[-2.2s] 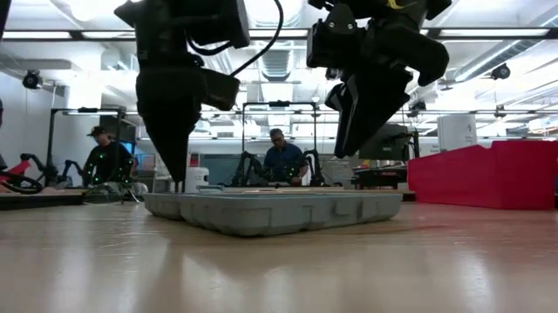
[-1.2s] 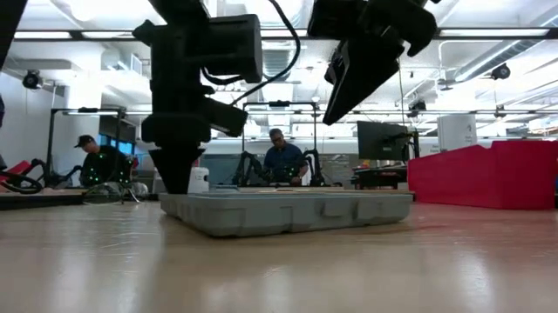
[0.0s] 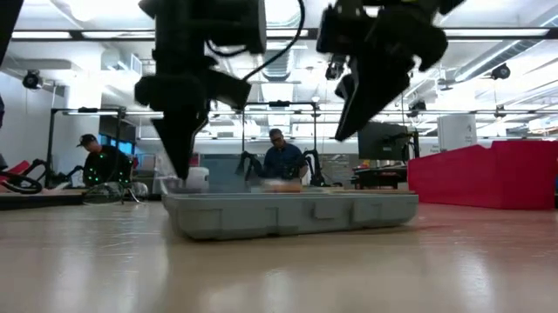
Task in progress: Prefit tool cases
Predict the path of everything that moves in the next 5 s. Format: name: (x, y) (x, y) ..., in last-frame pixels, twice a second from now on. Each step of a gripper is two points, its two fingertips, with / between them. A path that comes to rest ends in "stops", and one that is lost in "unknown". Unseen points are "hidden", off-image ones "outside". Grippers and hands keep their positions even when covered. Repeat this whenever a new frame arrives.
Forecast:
gray plastic tool case: (289, 212) (291, 214) (291, 215) (285, 215) (284, 215) (295, 214) (305, 214) (311, 219) stops
hex key set in black holder: hidden hidden hidden hidden hidden hidden (193, 179) (200, 166) (206, 155) (205, 148) (189, 159)
orange tape measure with black strap: (282, 186) (284, 189) (284, 191) (284, 191) (284, 191) (286, 189) (290, 188) stops
robot's left gripper: (182, 177)/(182, 177) (186, 175)/(186, 176) (184, 194)/(187, 199) (177, 212)/(178, 219) (181, 211)/(181, 212) (178, 195)/(178, 195) (187, 184)/(187, 184) (192, 163)/(192, 163) (205, 160)/(205, 160) (211, 136)/(211, 136) (176, 171)/(176, 171)
robot's right gripper: (343, 136)/(339, 139) (343, 152)/(340, 154) (337, 146)/(334, 148) (336, 144)/(333, 147) (344, 151)/(340, 154) (343, 156)/(340, 159) (360, 181)/(358, 182) (363, 188)/(361, 189) (350, 133)/(349, 136) (358, 83)/(357, 89) (359, 85)/(358, 90)

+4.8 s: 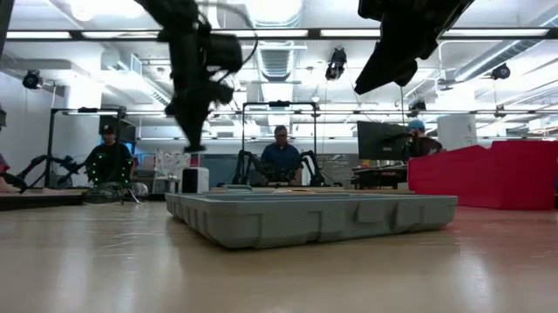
hex key set in black holder: (194, 151) (182, 171) (172, 186) hidden hidden hidden hidden hidden hidden hidden hidden
robot's left gripper: (195, 151)/(195, 151) (173, 184)/(174, 184) (175, 187)/(177, 187) (184, 181)/(192, 177) (233, 155)/(238, 145) (241, 163)/(245, 153) (226, 180)/(231, 169) (214, 189)/(218, 180) (189, 201)/(190, 192) stops
robot's right gripper: (359, 87)/(358, 92) (356, 81)/(354, 86) (353, 80)/(352, 85) (351, 77)/(349, 83) (350, 83)/(349, 87) (356, 150)/(355, 152) (338, 158)/(337, 160) (320, 166)/(319, 167) (313, 185)/(311, 185) (316, 188)/(313, 187) (314, 203)/(310, 201)

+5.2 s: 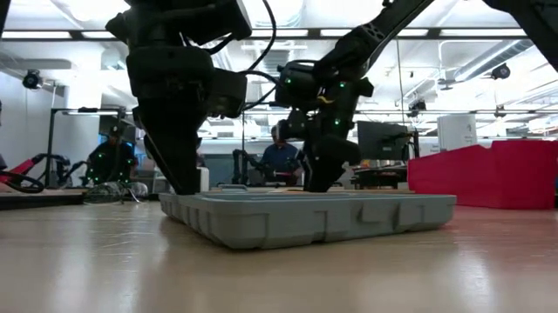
gray plastic tool case: (308, 219) (306, 221) (295, 225) (256, 207) (206, 204) (201, 242) stops
orange tape measure with black strap: (293, 191) (295, 192) (313, 188) (324, 186) hidden (310, 165) (315, 149) (319, 132) (332, 134) (357, 166) (369, 186)
robot's left gripper: (188, 201)/(189, 194) (190, 201)/(192, 196) (198, 198)/(203, 195) (202, 196)/(206, 193) (202, 195)/(207, 192) (196, 197)/(200, 195) (215, 164)/(220, 157) (219, 160)/(224, 153) (218, 163)/(223, 156) (214, 170)/(219, 163) (214, 170)/(219, 164)
robot's right gripper: (308, 206)/(305, 205) (307, 196)/(307, 196) (309, 161)/(309, 161) (306, 137)/(306, 137) (306, 101)/(306, 101) (306, 97)/(306, 98) (311, 51)/(311, 51) (321, 53)/(321, 53) (332, 82)/(332, 82) (352, 117)/(352, 117) (366, 137)/(366, 137)

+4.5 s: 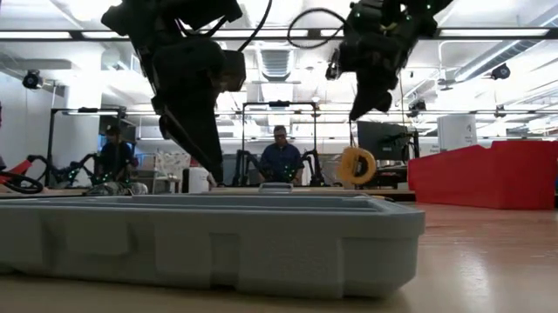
orange tape measure with black strap: (357, 166) (369, 186) (374, 192) (379, 197) (381, 199) stops
robot's left gripper: (214, 170)/(219, 163) (214, 170)/(219, 164) (213, 170)/(218, 163) (212, 170)/(216, 163) (208, 167)/(212, 159) (228, 139)/(231, 126) (230, 80)/(231, 59) (141, 128)/(136, 105) (134, 109)/(129, 85) (104, 191)/(106, 176) (100, 189)/(95, 169)
robot's right gripper: (352, 117)/(352, 117) (366, 137)/(366, 137) (384, 155)/(384, 155) (406, 160)/(406, 160) (417, 153)/(416, 161) (370, 36)/(366, 56) outside (397, 9)/(391, 35) (369, 60)/(368, 74) (374, 149)/(377, 155) (391, 173)/(391, 173)

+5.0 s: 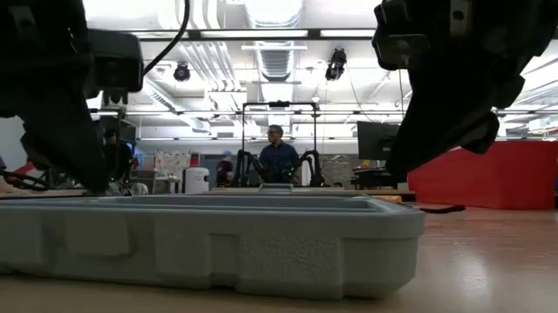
gray plastic tool case: (201, 242) (200, 238) (199, 235) (198, 233) (197, 232) (197, 232) (197, 232) (197, 232) (196, 232) (191, 231) (186, 230)
robot's left gripper: (100, 189)/(95, 169) (63, 209)/(50, 202) (65, 204)/(56, 195) (84, 190)/(77, 178) (108, 163)/(100, 147) (161, 171)/(163, 165) (163, 180)/(165, 176) (151, 187)/(153, 184) (152, 187)/(152, 185) (178, 166)/(176, 162) (168, 203)/(165, 203)
robot's right gripper: (391, 173)/(391, 173) (425, 197)/(425, 197) (379, 212)/(379, 212) (342, 205)/(342, 205) (305, 175)/(305, 175) (322, 101)/(322, 101) (306, 120)/(306, 120) (353, 178)/(353, 178) (362, 186)/(362, 186) (352, 169)/(352, 169) (388, 191)/(388, 191)

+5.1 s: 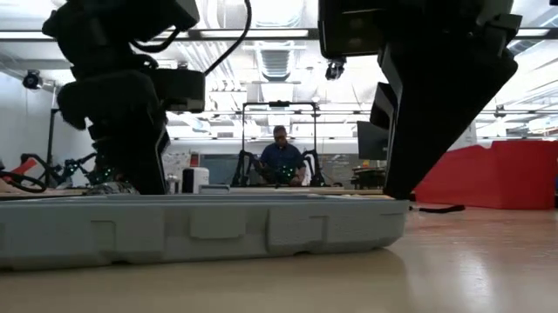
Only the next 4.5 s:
gray plastic tool case: (185, 230) (194, 232) (204, 233) (206, 228) (217, 228) (227, 228) (231, 228) (228, 228) (204, 225) (201, 221)
robot's left gripper: (162, 207)/(160, 208) (142, 209)/(140, 207) (137, 172)/(134, 161) (130, 175)/(127, 169) (145, 169)/(137, 163) (128, 181)/(117, 179) (141, 188)/(139, 189) (134, 210)/(132, 210) (151, 208)/(151, 209) (165, 204)/(165, 205)
robot's right gripper: (395, 195)/(395, 195) (385, 201)/(385, 201) (353, 200)/(353, 200) (350, 163)/(350, 163) (354, 148)/(354, 148) (363, 187)/(363, 187) (344, 194)/(344, 194) (343, 195)/(343, 195) (327, 189)/(327, 189) (331, 195)/(331, 195)

